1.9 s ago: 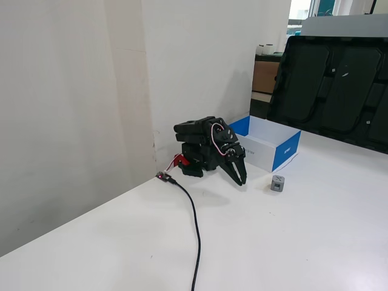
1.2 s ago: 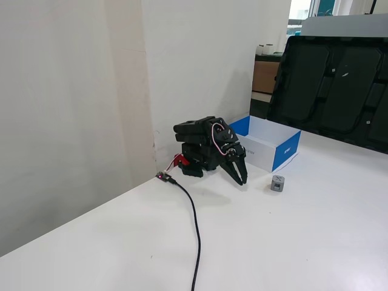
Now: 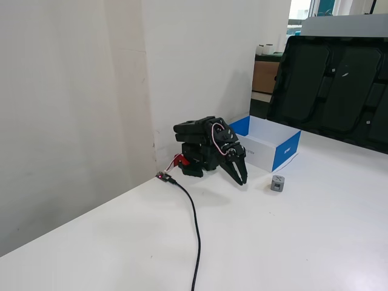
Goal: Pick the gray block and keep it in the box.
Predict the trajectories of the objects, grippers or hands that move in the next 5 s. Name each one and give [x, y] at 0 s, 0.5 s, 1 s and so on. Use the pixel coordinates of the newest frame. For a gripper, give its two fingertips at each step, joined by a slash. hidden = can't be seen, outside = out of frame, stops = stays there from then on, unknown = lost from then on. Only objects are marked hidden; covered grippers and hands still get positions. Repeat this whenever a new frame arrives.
gray block: [278, 184] [278, 184] [278, 184] [278, 184] [278, 184] [278, 184] [278, 184] [278, 184] [278, 183] [278, 183] [284, 169]
gripper: [245, 183]/[245, 183] [247, 182]/[247, 182] [248, 181]/[248, 181] [253, 174]/[253, 174] [254, 173]/[254, 173] [262, 168]/[267, 167] [263, 172]/[274, 173] [269, 177]/[282, 178] [271, 182]/[284, 185] [271, 184]/[280, 186] [275, 178]/[284, 180]

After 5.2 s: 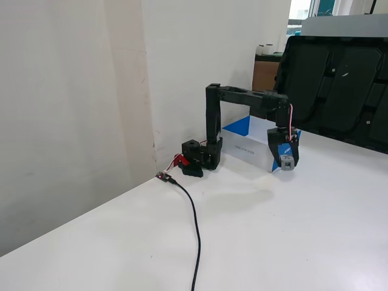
gray block: [287, 162] [283, 129] [271, 118] [266, 121] [257, 146] [257, 145] hidden hidden hidden [256, 145] [256, 145]
gripper: [281, 165]/[291, 166] [277, 134]/[285, 131] [266, 123]/[273, 121] [261, 121]/[271, 117] [264, 124]/[275, 120] [273, 134]/[273, 134] [267, 159]/[267, 159] [251, 178]/[251, 178] [247, 183]/[248, 183] stops

